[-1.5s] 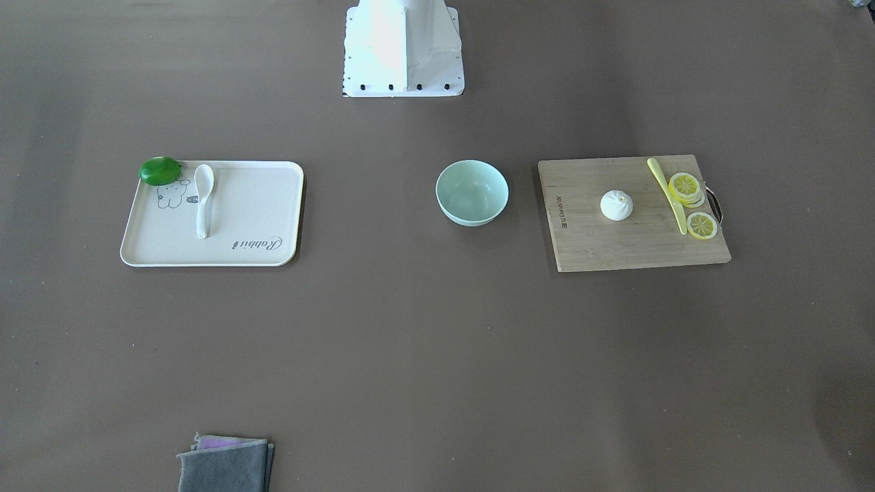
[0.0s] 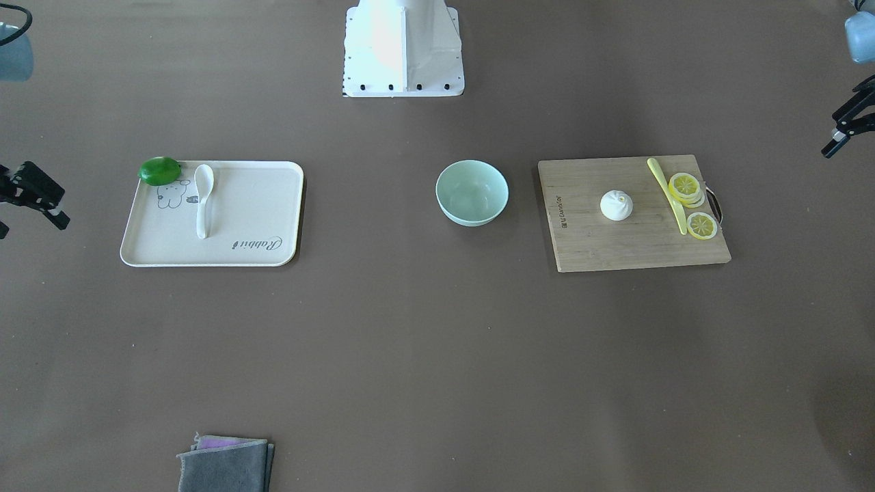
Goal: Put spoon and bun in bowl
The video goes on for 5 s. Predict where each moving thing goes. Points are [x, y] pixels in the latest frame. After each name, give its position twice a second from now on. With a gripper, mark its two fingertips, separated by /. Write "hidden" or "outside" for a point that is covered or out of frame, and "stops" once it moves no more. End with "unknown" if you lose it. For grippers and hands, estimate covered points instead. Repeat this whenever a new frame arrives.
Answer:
white spoon: [204, 198] [204, 198] [204, 198] [204, 198] [207, 199] [214, 201] [293, 198] [382, 196] [437, 196] [446, 200] [456, 204]
robot's left gripper: outside/[827, 156] [858, 184]/[808, 158] [857, 185]/[807, 158] [857, 186]/[807, 159] [858, 186]/[807, 160] [858, 186]/[807, 160] [857, 187]/[806, 160] [854, 187]/[804, 160] [852, 187]/[802, 160] [850, 189]/[800, 162] [806, 200]/[758, 171]
robot's right gripper: [64, 227]/[7, 236] [159, 229]/[106, 232] [205, 221]/[160, 222] [213, 217]/[183, 218] [209, 217]/[193, 218] [218, 218]/[210, 219] [294, 217]/[286, 216] [392, 206]/[384, 203] [447, 203]/[440, 200] [463, 201]/[447, 194] [457, 208]/[409, 192]

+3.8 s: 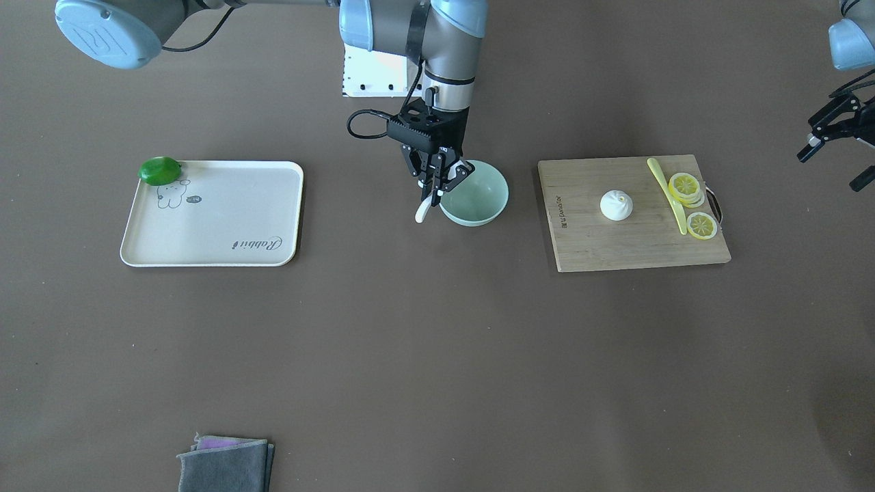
white spoon: [433, 194] [442, 198] [452, 202] [458, 205] stops
white bun: [617, 205] [617, 205] [617, 205] [617, 205] [617, 205] [617, 205] [581, 198] [539, 191] [511, 190] [488, 191] [484, 191]
robot's left gripper: [852, 187]/[803, 160] [851, 188]/[802, 161] [833, 193]/[784, 165] [750, 211]/[703, 183] [660, 217]/[617, 194] [641, 217]/[603, 198] [621, 213]/[607, 206] [565, 198]/[556, 192] [469, 176]/[463, 171] [473, 178]/[439, 152] [480, 179]/[442, 150]
robot's right gripper: [432, 205]/[425, 202] [455, 201]/[448, 198] [472, 203]/[434, 189] [395, 220]/[342, 206] [269, 240]/[206, 237] [185, 248]/[120, 254] [179, 248]/[114, 254] stops

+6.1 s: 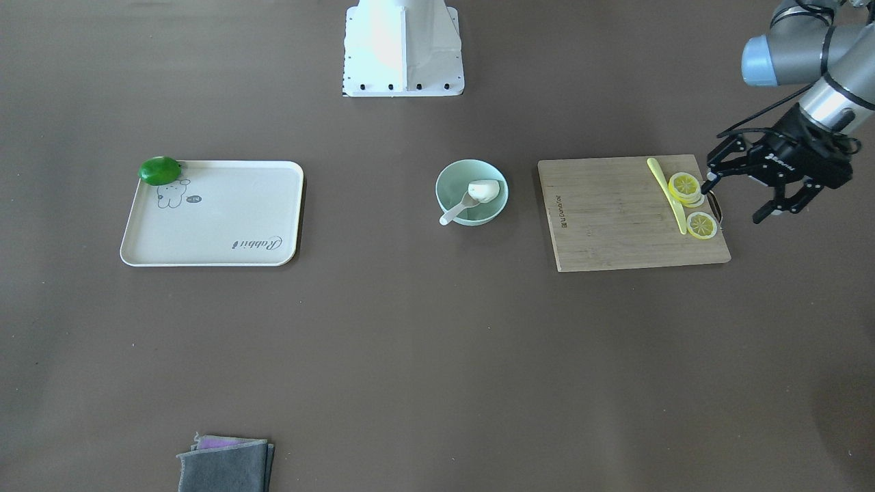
robot's left gripper: [751, 220]/[703, 193] outside/[851, 178] outside outside/[874, 169] outside outside stops

